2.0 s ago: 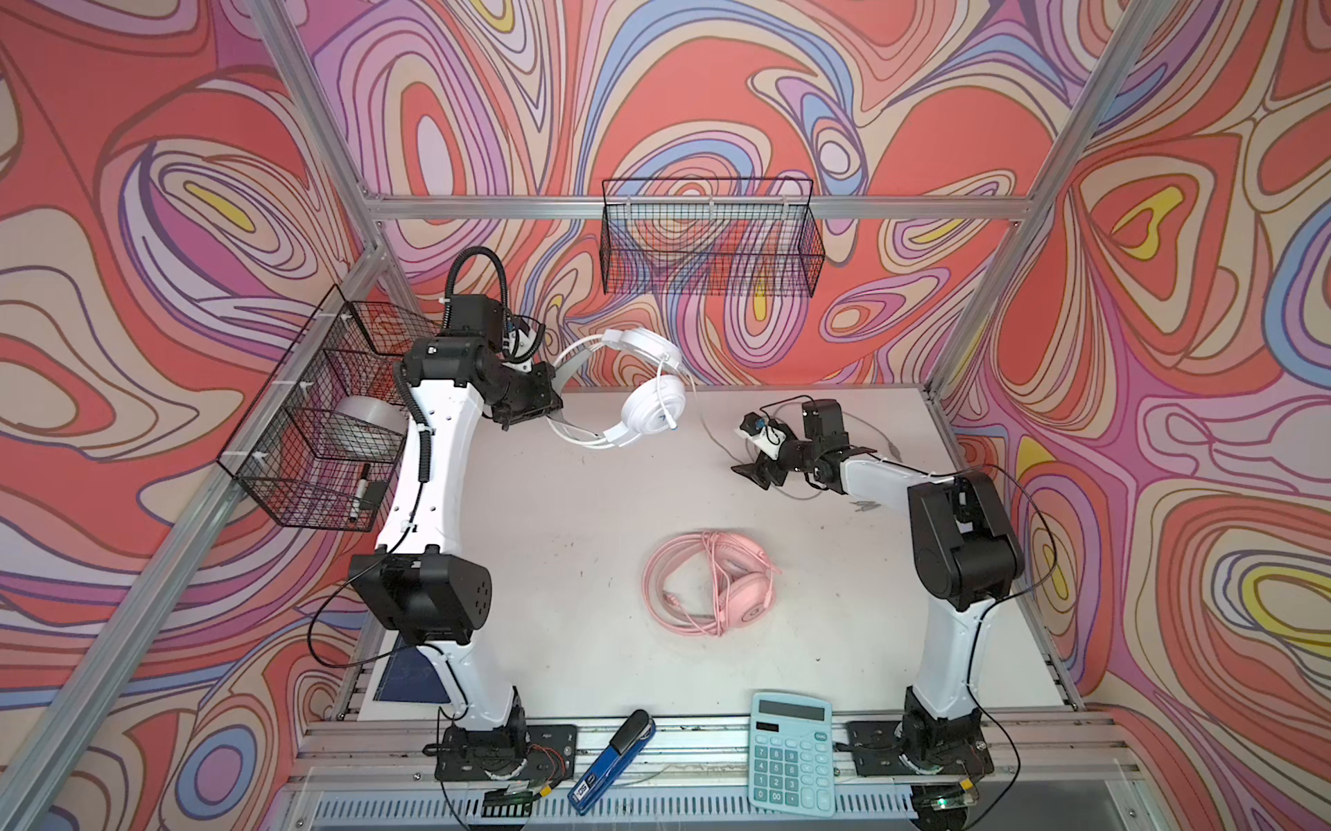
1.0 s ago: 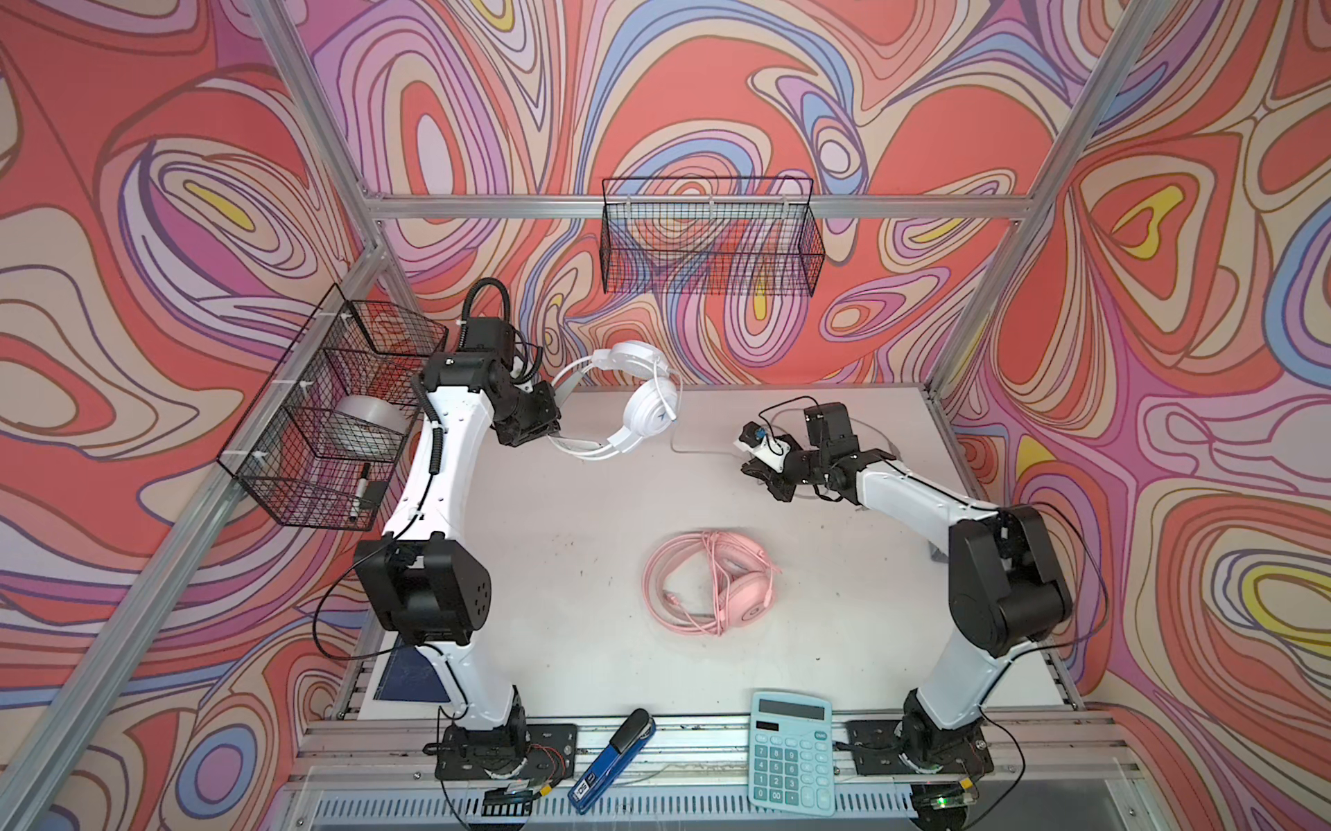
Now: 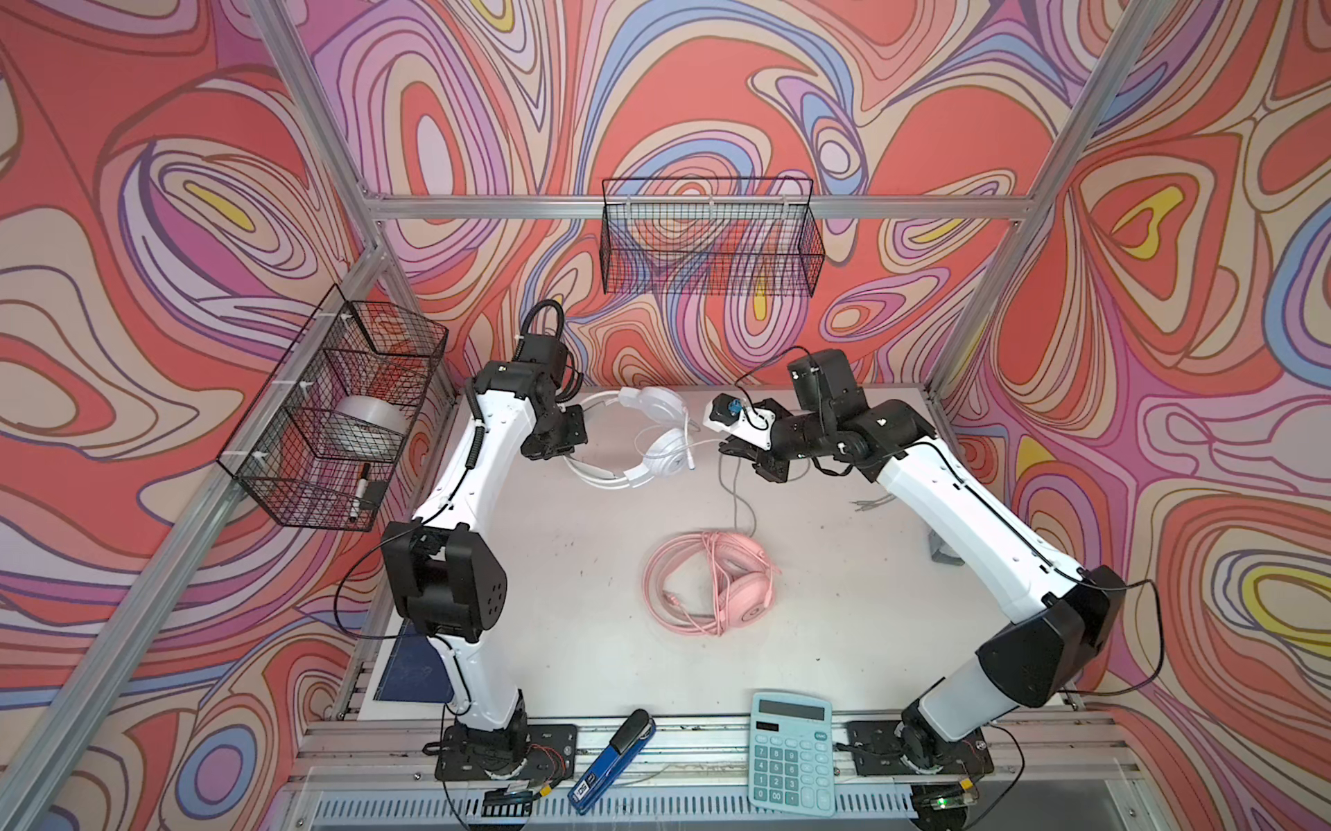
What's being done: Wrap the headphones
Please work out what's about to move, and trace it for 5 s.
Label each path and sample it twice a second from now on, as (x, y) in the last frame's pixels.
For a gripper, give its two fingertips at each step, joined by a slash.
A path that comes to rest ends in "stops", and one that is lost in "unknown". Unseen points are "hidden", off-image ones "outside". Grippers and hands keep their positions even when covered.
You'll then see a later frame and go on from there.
white headphones with cable: (636, 436) (645, 449) (659, 461) (673, 452) (679, 443) (674, 427) (667, 411) (664, 399) (653, 385) (648, 381) (650, 392)
robot's left gripper: (568, 450)/(571, 450) (579, 452)/(582, 452) (597, 459)/(599, 459) (611, 451)/(613, 451) (619, 443)/(621, 443) (612, 437)/(614, 436) (606, 429)/(608, 428) (604, 421)/(606, 420) (599, 419)/(601, 418) (592, 421)/(594, 419) (584, 426)/(586, 425)
robot's right gripper: (722, 450)/(722, 448) (718, 408)/(718, 406) (714, 401)/(715, 400) (721, 433)/(722, 432) (727, 456)/(738, 451) (738, 476)/(752, 472) (743, 499)/(754, 496) (747, 505)/(755, 503) (760, 496)/(761, 495) (753, 513)/(754, 512) (728, 497)/(729, 496)

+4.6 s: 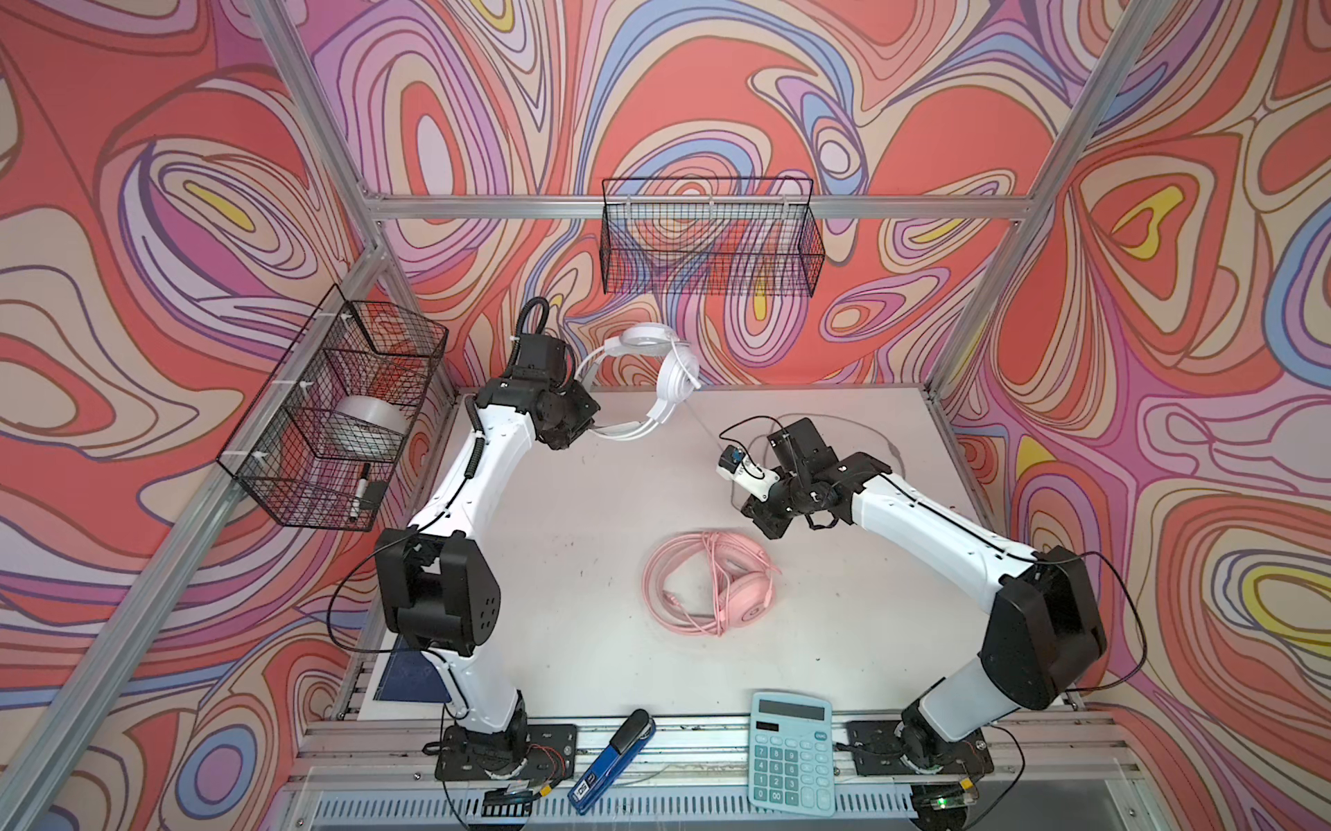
white headphones with cable: (647, 380) (651, 395) (656, 411) (657, 427) (657, 430) (657, 431) (658, 431) (660, 434) (662, 442) stops
robot's left gripper: (588, 421)/(590, 420) (585, 423)/(587, 422) (585, 428)/(587, 427) (588, 433)/(591, 433) (589, 438)/(591, 438) (590, 439)/(592, 438) (593, 446)/(595, 446) stops
robot's right gripper: (745, 512)/(745, 512) (721, 489)/(721, 488) (704, 457)/(704, 456) (691, 465)/(691, 463) (686, 474)/(686, 473) (692, 496)/(691, 495) (679, 504)/(678, 502) (673, 479)/(672, 478) (683, 474)/(683, 472) (681, 495)/(681, 494) (689, 490)/(689, 489)

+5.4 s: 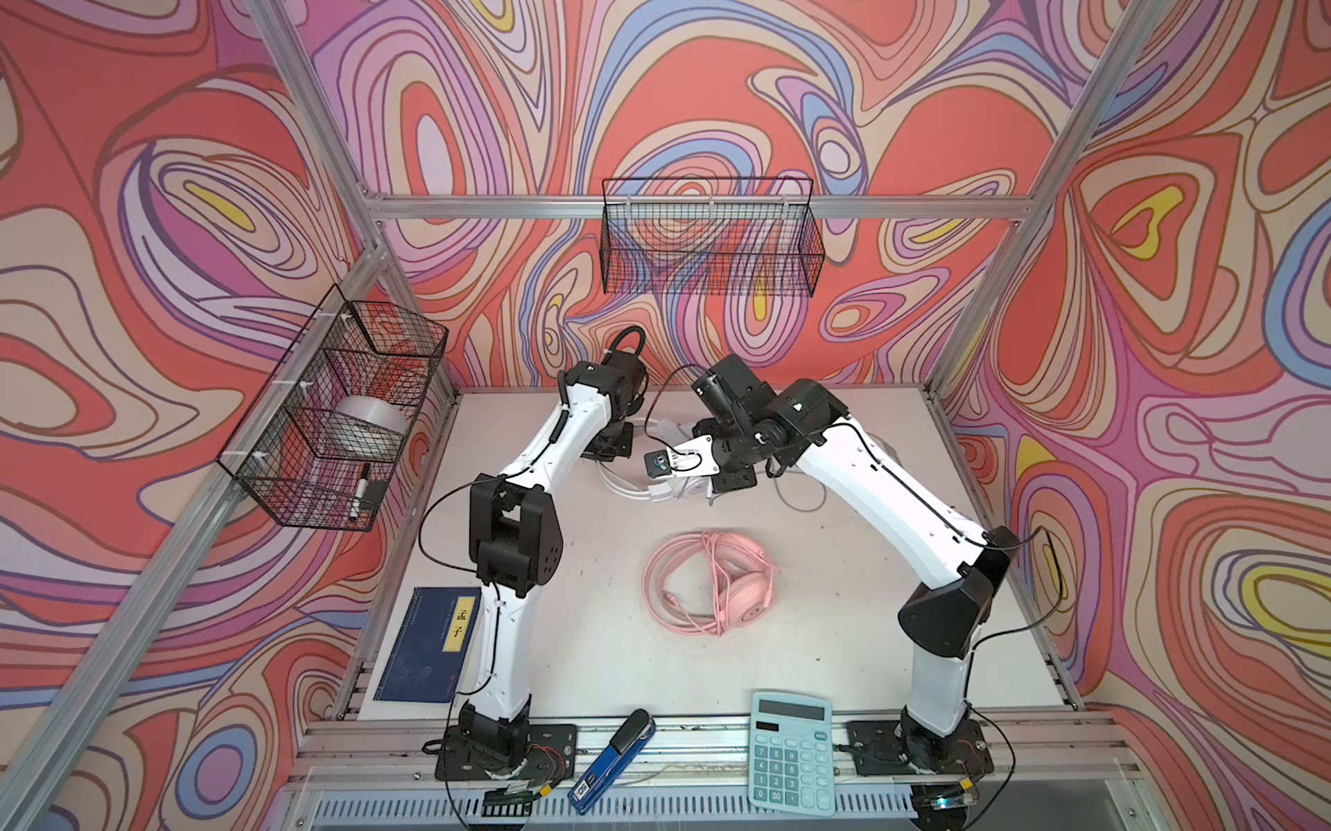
white headphones with cable: (668, 453) (674, 467) (680, 467) (687, 462) (691, 466) (693, 480) (692, 473) (683, 447) (675, 422) (665, 408) (653, 402)
robot's left gripper: (597, 458)/(600, 458) (611, 464)/(613, 465) (618, 460)/(620, 461) (627, 453)/(630, 454) (630, 456)/(633, 456) (636, 464)/(638, 464) (632, 463)/(634, 463) (629, 451)/(631, 451) (622, 432)/(624, 431) (607, 429)/(609, 428) (596, 433)/(598, 432)
robot's right gripper: (700, 469)/(700, 468) (704, 449)/(704, 448) (710, 432)/(710, 431) (717, 425)/(717, 424) (718, 429)/(719, 426) (729, 414)/(734, 407) (735, 434)/(741, 431) (734, 469)/(740, 467) (737, 489)/(742, 488) (751, 502)/(753, 502) (754, 499)/(755, 498)

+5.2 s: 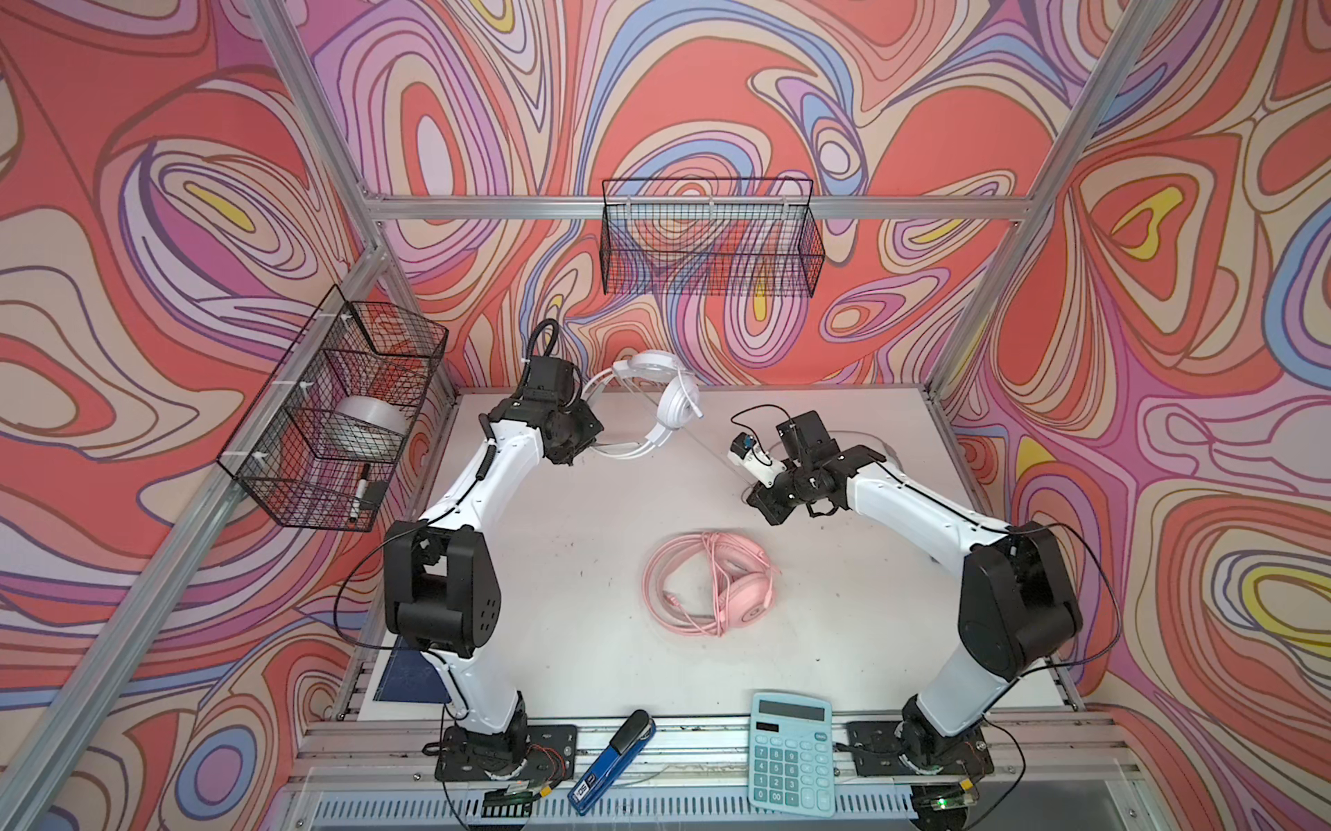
white headphones with cable: (649, 401) (653, 404) (675, 412) (682, 426) (681, 437) (684, 450) (691, 457) (696, 462) (698, 469) stops
robot's left gripper: (588, 436)/(590, 435) (584, 435)/(586, 434) (608, 421)/(611, 421) (612, 430)/(614, 430) (615, 432)/(618, 432) (624, 444)/(626, 445) (635, 444)/(637, 445) (643, 450)/(646, 451) stops
robot's right gripper: (751, 501)/(752, 500) (746, 502)/(746, 500) (748, 479)/(748, 477) (752, 471)/(752, 469) (758, 463)/(757, 461) (748, 441)/(748, 439) (747, 436)/(747, 435) (736, 427)/(736, 425) (734, 416)/(734, 410) (737, 406)/(740, 398) (784, 414)/(801, 407)

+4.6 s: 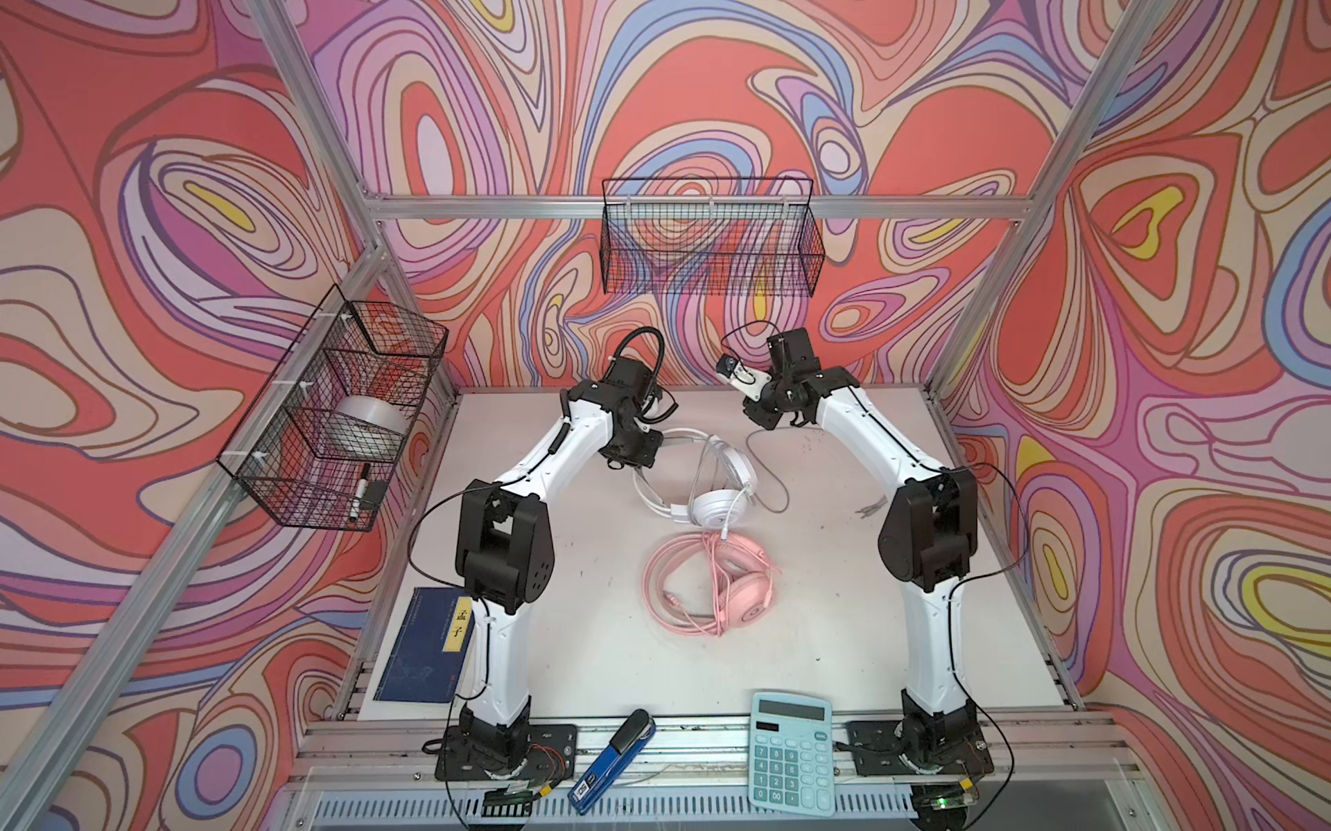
white headphones with cable: (701, 478) (705, 470) (708, 463) (711, 461) (713, 457) (713, 457) (707, 447) (701, 438) (695, 428) (687, 435) (684, 441)
robot's right gripper: (746, 405)/(751, 397) (793, 425)/(810, 422) (785, 473)/(802, 483) (766, 472)/(778, 490) (750, 480)/(759, 501) (745, 472)/(750, 485) (751, 479)/(751, 480) (772, 474)/(773, 475) (772, 476)/(773, 476) (746, 471)/(748, 470) (733, 471)/(735, 471)

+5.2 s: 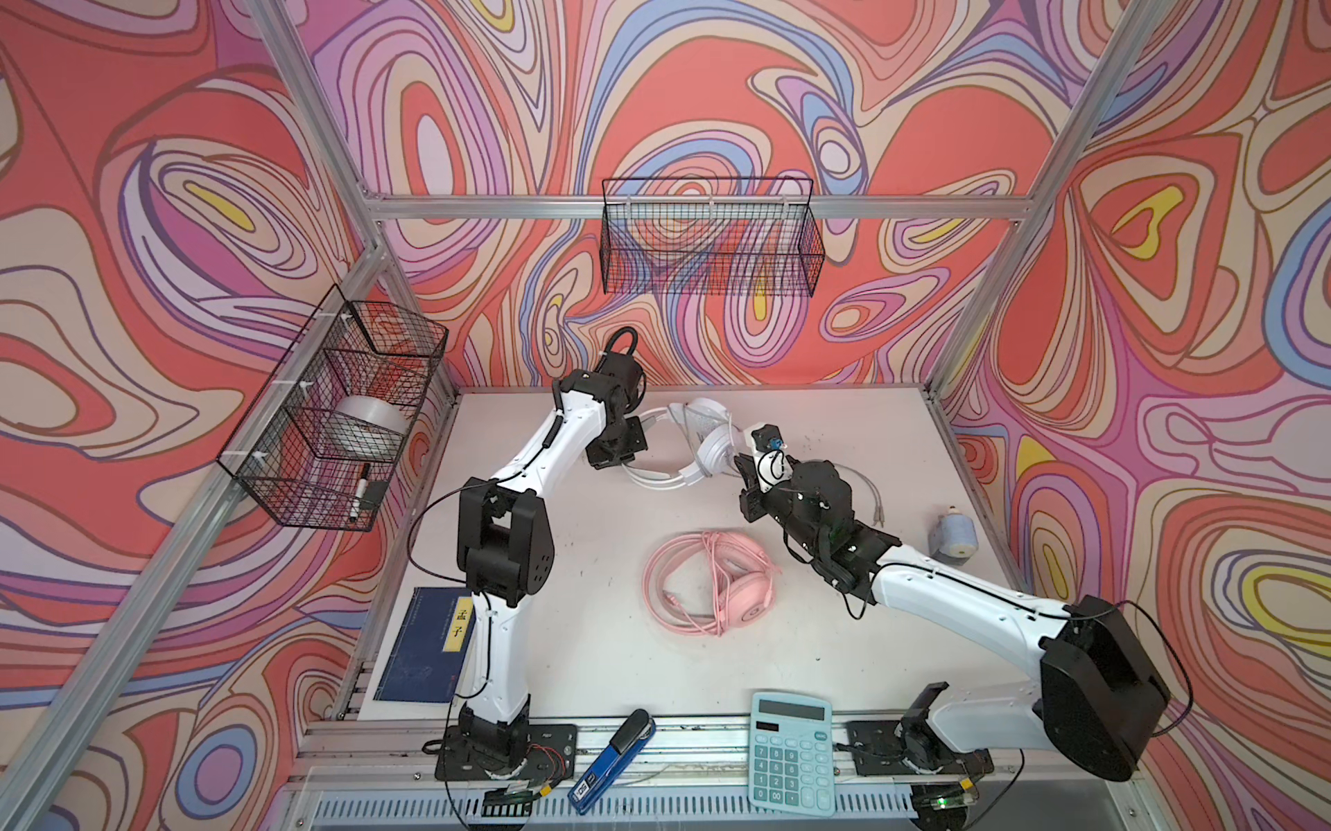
robot's left gripper: (622, 462)/(625, 461) (618, 466)/(621, 465) (614, 466)/(617, 466) (625, 459)/(628, 459) (639, 435)/(641, 435) (645, 432)/(647, 432) (647, 440)/(649, 440) (643, 451)/(645, 451) (638, 450)/(640, 450) (637, 451)/(639, 451) (637, 425)/(639, 425)
robot's right gripper: (735, 459)/(737, 458) (751, 455)/(752, 454) (758, 443)/(767, 443) (806, 433)/(819, 437) (757, 472)/(773, 482) (734, 469)/(749, 475) (698, 472)/(699, 472) (706, 479)/(707, 480) (795, 499)/(796, 500) (796, 491)/(806, 494) (797, 455)/(814, 439)

